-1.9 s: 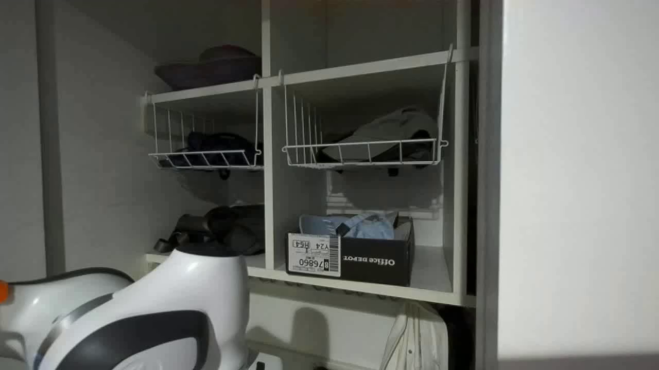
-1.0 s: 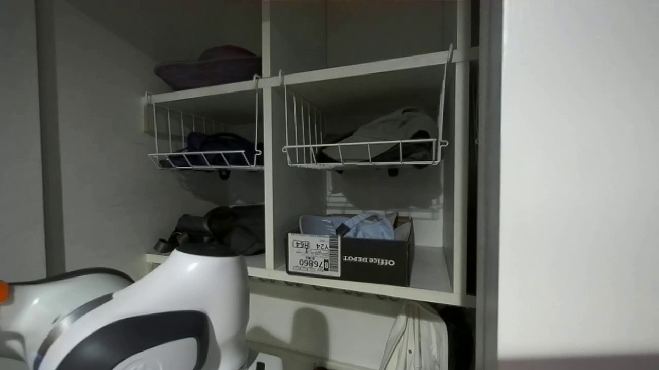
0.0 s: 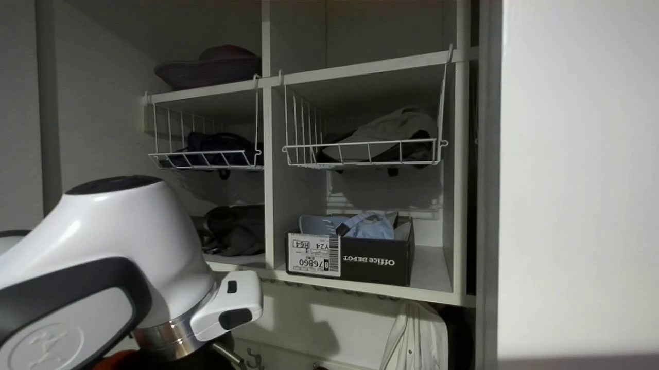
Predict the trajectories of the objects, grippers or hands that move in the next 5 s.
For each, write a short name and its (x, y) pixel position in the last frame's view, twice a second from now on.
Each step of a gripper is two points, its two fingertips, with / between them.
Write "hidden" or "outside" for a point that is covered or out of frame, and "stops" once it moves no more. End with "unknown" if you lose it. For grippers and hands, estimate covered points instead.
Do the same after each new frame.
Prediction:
gripper: outside (277, 352)/(238, 329) (278, 276)/(239, 263) (286, 265)/(248, 250) (304, 234)/(267, 215) (303, 234)/(267, 215) (311, 235)/(273, 222) (345, 224)/(305, 220) (358, 224)/(319, 222) (370, 229)/(333, 228) (367, 230)/(350, 230)

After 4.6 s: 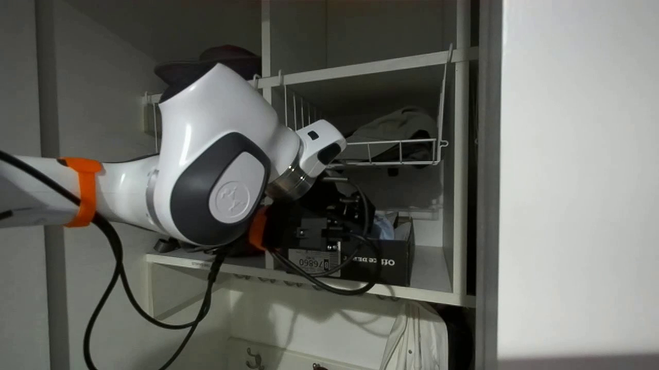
light blue baseball cap: (352, 232) (355, 229) (358, 226) (359, 219) (359, 210) (357, 205) (355, 201) (358, 180) (353, 159) (347, 132) (345, 98)
gripper: (371, 229)/(337, 228) (365, 231)/(352, 230) (364, 218)/(359, 218) (364, 194)/(359, 194) (357, 177)/(352, 176) (350, 159)/(346, 157) (348, 161)/(343, 159) (355, 122)/(349, 120) (351, 83)/(345, 81) (333, 32)/(327, 32) outside

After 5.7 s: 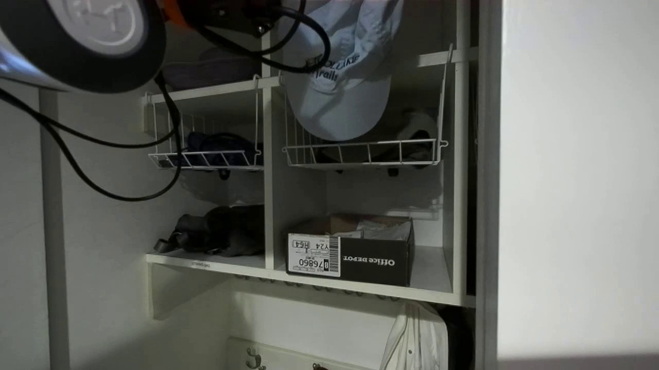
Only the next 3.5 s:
light blue baseball cap: (341, 53) (319, 50) (322, 53) (330, 52) (341, 57) (355, 66) (363, 68) (377, 64)

